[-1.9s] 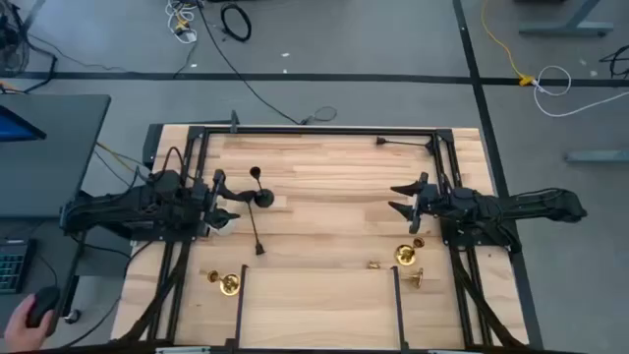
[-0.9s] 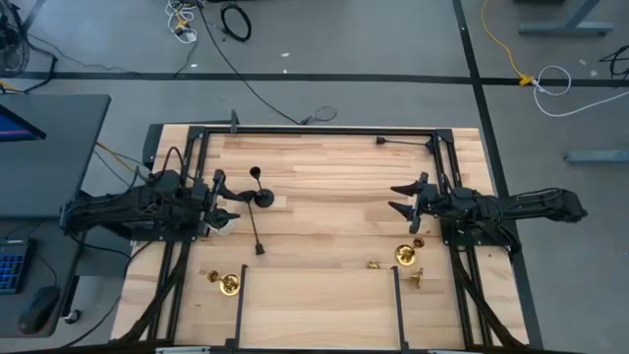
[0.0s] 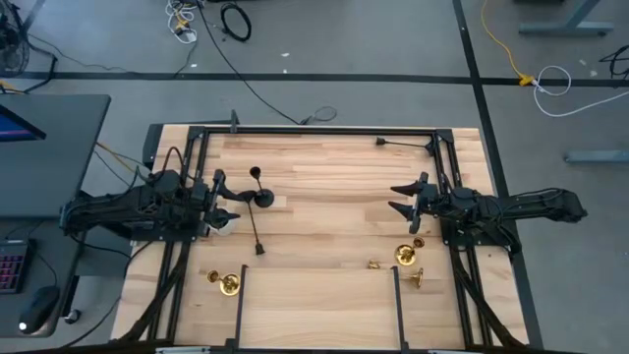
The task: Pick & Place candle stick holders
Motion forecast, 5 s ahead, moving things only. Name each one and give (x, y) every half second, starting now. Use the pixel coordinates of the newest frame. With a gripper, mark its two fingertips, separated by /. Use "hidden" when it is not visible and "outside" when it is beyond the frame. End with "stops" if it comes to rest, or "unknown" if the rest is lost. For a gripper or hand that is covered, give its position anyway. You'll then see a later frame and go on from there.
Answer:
robot's right gripper: (387, 201)/(390, 188) (390, 189)/(395, 178) (403, 213)/(401, 198) (419, 224)/(413, 209) (410, 227)/(406, 212) (417, 237)/(413, 224) (426, 243)/(426, 230) (430, 255)/(431, 243) (426, 260)/(426, 248) (428, 251)/(431, 238) (428, 263)/(430, 252)

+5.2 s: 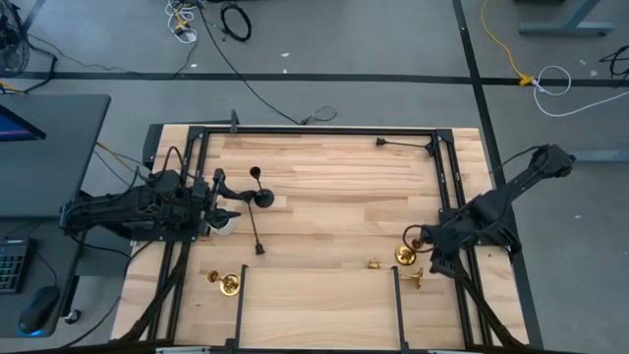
brass candlestick holder: (409, 252) (409, 252) (409, 252) (410, 253) (409, 253) (406, 257) (406, 245) (399, 222) (372, 236) (352, 279) (332, 323)
robot's left gripper: (246, 200)/(242, 213) (246, 200)/(242, 213) (246, 200)/(243, 214) (246, 200)/(243, 214) (246, 200)/(243, 214) (246, 200)/(243, 214) (246, 200)/(243, 214) (246, 200)/(243, 214) (246, 200)/(243, 214) (246, 200)/(243, 214) (246, 185)/(246, 198)
robot's right gripper: (429, 273)/(431, 262) (420, 268)/(421, 256) (409, 260)/(410, 248) (406, 259)/(406, 247) (406, 257)/(407, 244) (406, 251)/(406, 247) (408, 240)/(408, 236) (405, 211)/(405, 206) (367, 236)/(367, 230) (344, 284)/(342, 278) (331, 319)/(330, 312)

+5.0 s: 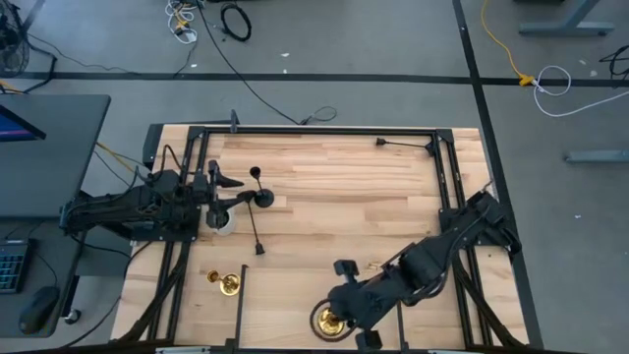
brass candlestick holder: (332, 323) (322, 327) stops
robot's right gripper: (331, 319)/(330, 312) (322, 323)/(320, 316) (320, 332)/(318, 325) (319, 330)/(318, 324) (318, 336)/(315, 322) (324, 332)/(321, 322) (344, 301)/(342, 292) (378, 255)/(380, 246) (415, 245)/(419, 239) (408, 263)/(411, 257) (406, 271)/(408, 265)

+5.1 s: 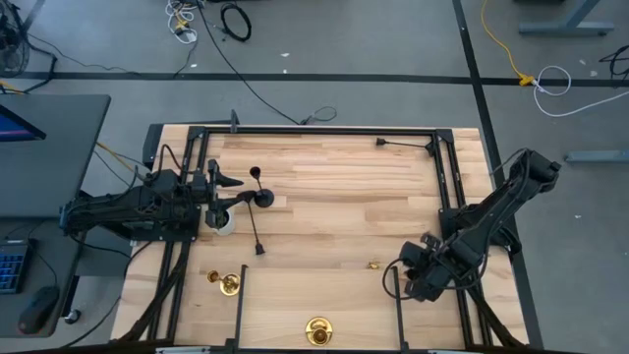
tall brass candlestick holder: (398, 273) (398, 273) (399, 272) (401, 267) (403, 267) (402, 268) (402, 268) (402, 269) (402, 268) (405, 263) (406, 259)
robot's right gripper: (404, 273)/(407, 267) (402, 281)/(404, 275) (403, 281)/(405, 275) (402, 278)/(404, 273) (403, 286)/(403, 284) (402, 276)/(402, 275) (402, 269)/(403, 267) (398, 268)/(402, 260) (397, 268)/(400, 259) (397, 265)/(400, 256) (404, 256)/(409, 248)

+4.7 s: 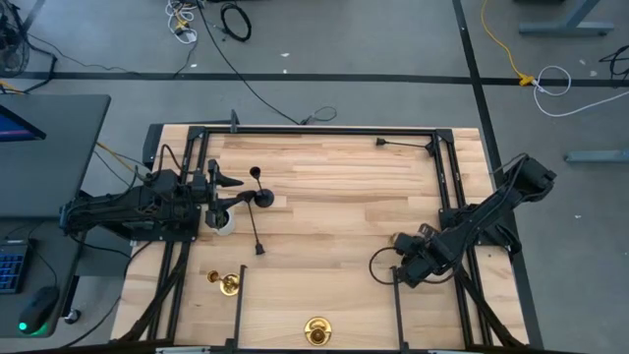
tall brass candlestick holder: (407, 259) (406, 259) (405, 259) (405, 259) (407, 254) (405, 236) (391, 235) (381, 268) (373, 309) (368, 333) (361, 336)
robot's right gripper: (405, 257)/(410, 249) (404, 258)/(409, 249) (402, 261)/(407, 254) (399, 263)/(404, 256) (403, 256)/(404, 255) (398, 227)/(398, 227) (379, 227)/(379, 227) (373, 260)/(373, 260) (363, 317)/(363, 317) (361, 340)/(361, 340) (352, 342)/(351, 342)

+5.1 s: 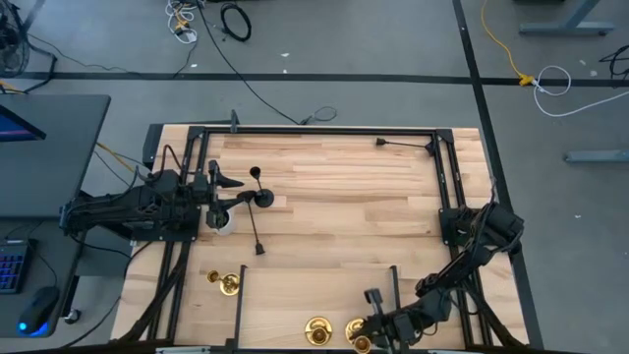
robot's left gripper: (246, 185)/(246, 199) (246, 185)/(246, 199) (246, 185)/(246, 199) (246, 185)/(246, 199) (246, 185)/(246, 199) (246, 185)/(246, 199) (246, 185)/(246, 199) (246, 185)/(246, 199) (246, 190)/(244, 203) (235, 232)/(225, 242) (226, 249)/(213, 260)
robot's right gripper: (350, 342)/(350, 342) (348, 338)/(347, 336) (355, 346)/(353, 341) (357, 341)/(355, 331) (356, 338)/(354, 323) (362, 340)/(361, 319) (376, 338)/(376, 314) (385, 304)/(392, 284) (381, 299)/(389, 280) (381, 299)/(389, 280) (385, 303)/(392, 284)

